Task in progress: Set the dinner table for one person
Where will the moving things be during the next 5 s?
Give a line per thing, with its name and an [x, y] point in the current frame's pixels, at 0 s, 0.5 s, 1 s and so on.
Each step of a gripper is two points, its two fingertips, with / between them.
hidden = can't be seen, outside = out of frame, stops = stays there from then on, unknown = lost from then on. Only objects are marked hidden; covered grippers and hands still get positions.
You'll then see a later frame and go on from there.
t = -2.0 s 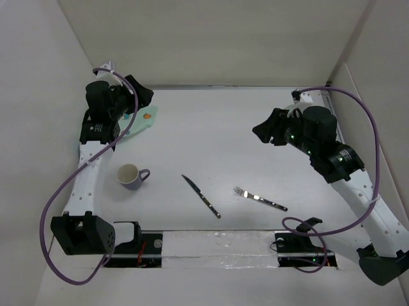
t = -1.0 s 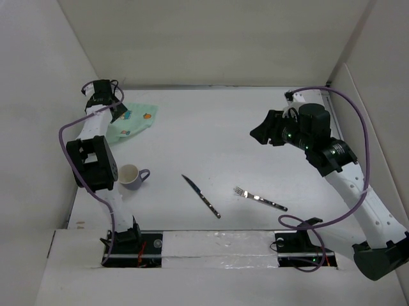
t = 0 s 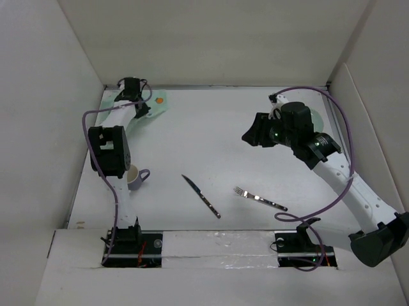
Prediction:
green cartoon placemat: [135, 110] [198, 119] [198, 116] [201, 115] [202, 115] [212, 120] [217, 121] [201, 114] [167, 108] stops
robot's left gripper: [144, 114]/[146, 113] [194, 121]/[197, 122] [173, 115]/[188, 114] [166, 134]/[180, 130] [161, 138]/[175, 133] [167, 145]/[180, 137] [176, 133]/[180, 130] [172, 72]/[173, 71] [168, 97]/[182, 96] [161, 113]/[174, 111] [168, 125]/[178, 122]
robot's right gripper: [242, 137]/[250, 136] [251, 126]/[268, 130] [247, 133]/[257, 137] [226, 120]/[239, 125] [234, 127]/[234, 127] [257, 125]/[257, 125] [257, 133]/[257, 133] [256, 119]/[256, 119] [265, 124]/[265, 124] [253, 139]/[253, 139] [248, 143]/[250, 144]

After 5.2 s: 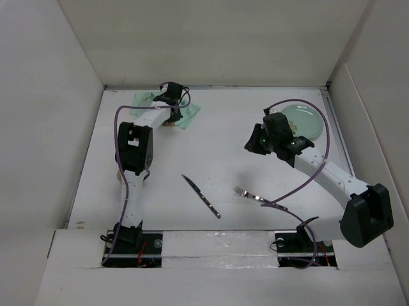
green cartoon placemat: [165, 110] [184, 123] [203, 136] [204, 136] [206, 135] [204, 133] [199, 134] [206, 107] [214, 81] [218, 111] [224, 125]
robot's left gripper: [173, 121]/[174, 121] [200, 129]/[201, 129] [194, 124]/[206, 124] [186, 153]/[199, 151] [202, 142]/[204, 142] [203, 129]/[204, 129] [199, 125]/[201, 125] [188, 117]/[190, 117] [172, 45]/[174, 44] [160, 131]/[166, 130] [159, 136]/[172, 133]
robot's right gripper: [246, 146]/[248, 147] [249, 139]/[252, 140] [251, 141]/[255, 142] [246, 146]/[248, 147] [239, 152]/[247, 155] [233, 145]/[242, 148] [222, 151]/[227, 152] [233, 148]/[233, 148] [271, 44]/[271, 44] [267, 147]/[267, 147] [268, 154]/[268, 154]

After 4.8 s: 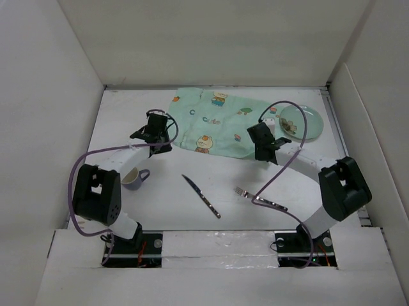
green cartoon placemat: [224, 125] [224, 125] [226, 126] [226, 127] [224, 129] [218, 135] [214, 138] stops
robot's left gripper: [161, 149]/[167, 147] [161, 138]/[173, 135] [160, 143]/[172, 140] [160, 143]/[172, 140] [166, 142]/[168, 141] [161, 160]/[162, 160] [153, 163]/[164, 161] [172, 120]/[174, 119] [173, 131]/[180, 131] [170, 125]/[177, 124] [164, 122]/[171, 121]
robot's right gripper: [265, 154]/[265, 154] [270, 152]/[270, 152] [269, 152]/[275, 153] [263, 147]/[272, 149] [261, 147]/[270, 150] [267, 143]/[276, 146] [280, 134]/[283, 136] [304, 133]/[308, 142] [312, 130]/[314, 138] [310, 134]/[312, 139] [309, 131]/[309, 131]

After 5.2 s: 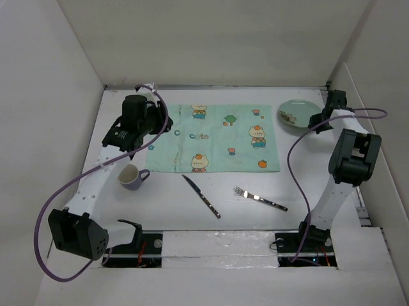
green flower plate: [300, 114] [308, 132] [264, 123] [228, 121] [212, 129] [211, 133] stops
robot's left gripper: [165, 122]/[172, 121] [171, 117]/[177, 116] [172, 109]/[178, 108] [171, 108]/[178, 107] [169, 113]/[176, 112] [166, 112]/[174, 111] [156, 93]/[158, 93] [140, 108]/[149, 104] [137, 115]/[147, 111] [136, 120]/[145, 116] [135, 123]/[144, 119]
robot's right gripper: [312, 128]/[312, 128] [321, 141]/[321, 141] [304, 122]/[304, 122] [237, 127]/[237, 127] [229, 132]/[229, 132] [228, 137]/[233, 142] [225, 125]/[225, 125] [160, 165]/[163, 162] [145, 179]/[151, 169] [136, 183]/[141, 175] [140, 185]/[142, 183]

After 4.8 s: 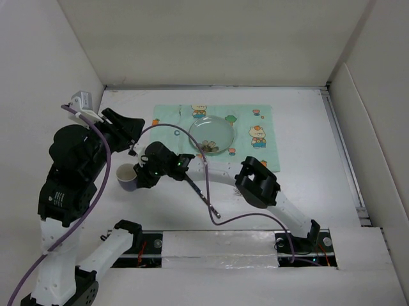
purple mug: [130, 177] [160, 156] [245, 111] [263, 105] [263, 107] stops
black-handled knife: [201, 196] [201, 196] [201, 196] [201, 196] [201, 196] [201, 196] [201, 196] [199, 197] [193, 196] [229, 141] [244, 133]
robot's left gripper: [135, 122]/[144, 118] [135, 116]/[144, 112] [156, 117]/[165, 114] [167, 120]/[175, 119] [171, 122]/[178, 121] [171, 123]/[177, 122] [168, 116]/[170, 116] [158, 115]/[166, 114] [155, 115]/[163, 115] [157, 115]/[165, 115] [160, 132]/[168, 131]
robot's right gripper: [137, 185]/[139, 183] [161, 149]/[163, 148] [260, 102]/[262, 103] [264, 110]/[266, 111] [263, 111]/[266, 112] [264, 103]/[273, 106] [233, 156]/[233, 156] [203, 209]/[212, 202] [197, 214]/[197, 214] [229, 140]/[229, 140] [246, 140]/[246, 140]

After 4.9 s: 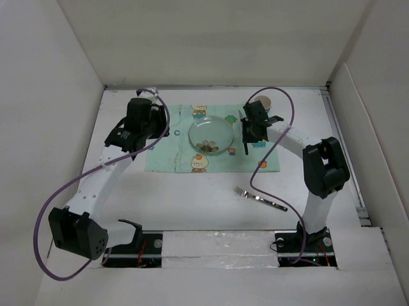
black-handled fork: [260, 199] [260, 199] [260, 199] [260, 199] [260, 199] [249, 204] [224, 196] [220, 192] [193, 171] [182, 145] [178, 138]
robot's left gripper: [160, 128]/[168, 127] [162, 131]/[171, 130] [165, 129]/[174, 129] [169, 127]/[177, 127] [169, 126]/[178, 126] [167, 125]/[175, 125] [164, 126]/[173, 125] [163, 126]/[172, 125] [160, 119]/[168, 118] [162, 127]/[168, 126] [163, 130]/[170, 129]
robot's right gripper: [245, 141]/[246, 141] [246, 144]/[247, 144] [251, 148]/[255, 148] [252, 194]/[262, 191] [253, 202]/[267, 198] [245, 205]/[246, 204] [218, 196]/[226, 194] [224, 203]/[226, 202] [192, 171]/[193, 170] [178, 141]/[179, 141] [177, 141]/[178, 141]

